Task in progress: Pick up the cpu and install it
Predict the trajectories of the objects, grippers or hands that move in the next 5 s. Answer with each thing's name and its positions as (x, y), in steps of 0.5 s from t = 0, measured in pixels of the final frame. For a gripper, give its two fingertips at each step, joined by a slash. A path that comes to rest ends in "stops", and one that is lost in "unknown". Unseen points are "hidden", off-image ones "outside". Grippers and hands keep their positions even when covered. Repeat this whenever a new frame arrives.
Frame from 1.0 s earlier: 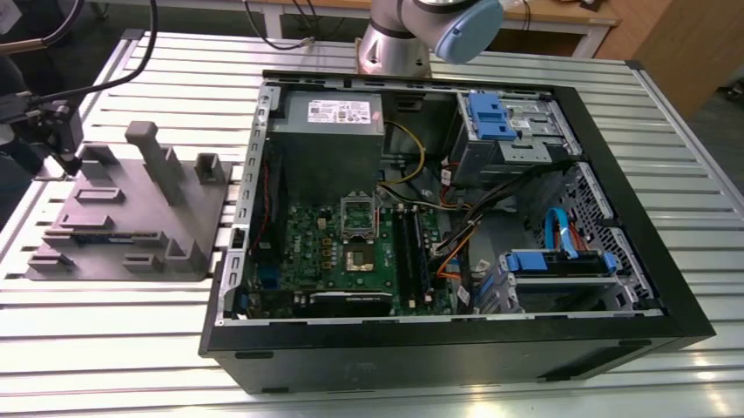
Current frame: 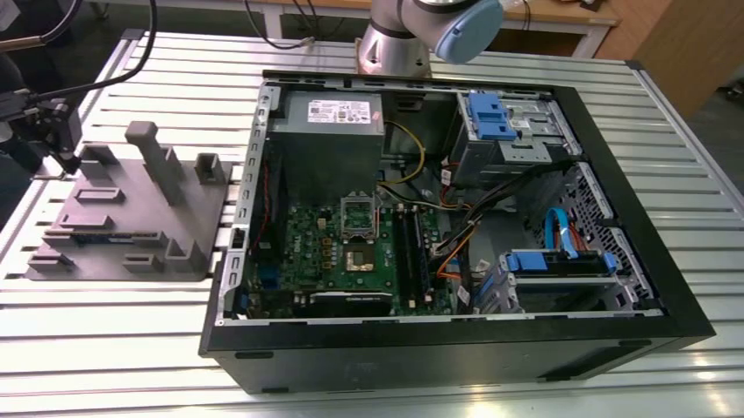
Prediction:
square silver CPU: (50, 168) (49, 168) (49, 167) (49, 167) (49, 167) (48, 166) (47, 164) (45, 163) (42, 161) stops
gripper: (77, 175)/(45, 175) (76, 174)/(45, 174) (76, 174)/(44, 174) (77, 174)/(45, 174) (77, 174)/(45, 174) (76, 172)/(44, 172) (74, 170)/(42, 170) (73, 168)/(41, 168) (71, 167)/(39, 167) stops

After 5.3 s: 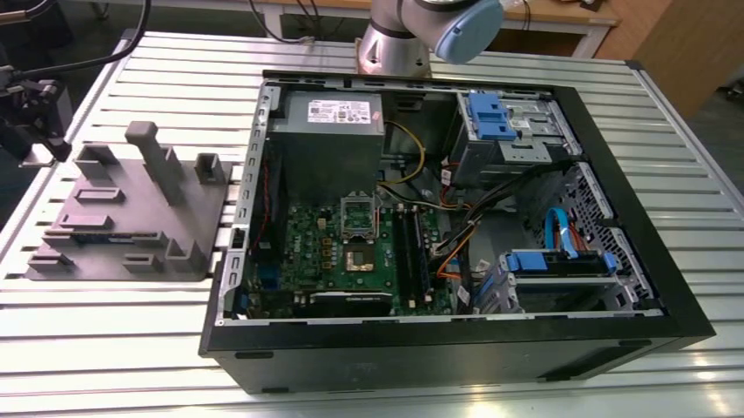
square silver CPU: (38, 156) (37, 154) (35, 152) (34, 151) (33, 149) (31, 148) (29, 147) (28, 145) (26, 143) (24, 141) (21, 139)
gripper: (68, 162)/(35, 162) (66, 161)/(33, 161) (65, 159)/(32, 159) (64, 157)/(30, 157) (63, 156)/(29, 156) (61, 154)/(27, 154) (60, 153)/(26, 152) (58, 151)/(24, 151) (57, 149)/(23, 149) stops

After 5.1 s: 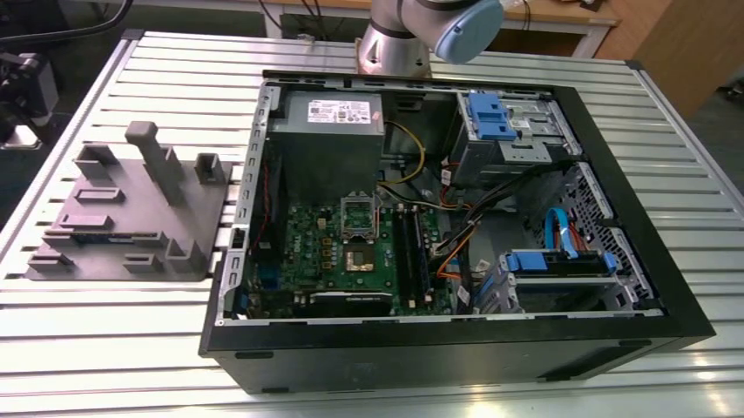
square silver CPU: (21, 138) (19, 136) (17, 133) (15, 131) (13, 129) (11, 126) (9, 124) stops
gripper: (53, 145)/(18, 145) (52, 143)/(17, 142) (50, 141)/(15, 140) (48, 138)/(12, 138) (46, 136)/(11, 136) (44, 134)/(9, 134) stops

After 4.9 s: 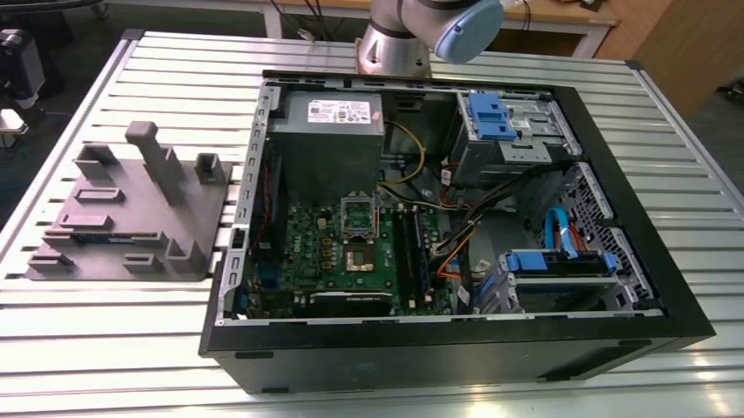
square silver CPU: (7, 122) (9, 121) (9, 118) (4, 108) (1, 102) (2, 100) stops
gripper: (41, 129)/(5, 129) (45, 130)/(9, 129) (42, 126)/(6, 125) (34, 116)/outside (28, 108)/outside (33, 108)/outside (34, 108)/outside (36, 108)/outside (36, 108)/outside (36, 107)/outside (30, 101)/outside

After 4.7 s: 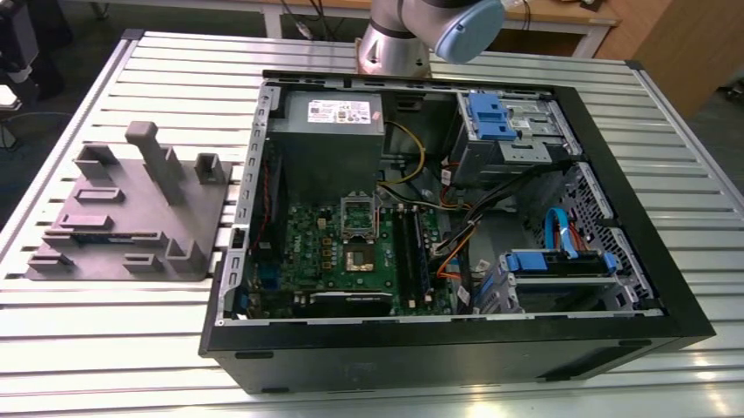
square silver CPU: (2, 98) (2, 94) (1, 90) (1, 88) (2, 88) (3, 88) (8, 88) (15, 88) (21, 88) (24, 89) (29, 89)
gripper: (34, 106)/outside (29, 99)/outside (28, 98)/outside (30, 98)/outside (31, 98)/outside (34, 98)/outside (35, 98)/outside (52, 98)/(13, 98) (54, 98)/(14, 98) (57, 98)/(17, 98) (61, 98)/(22, 98)

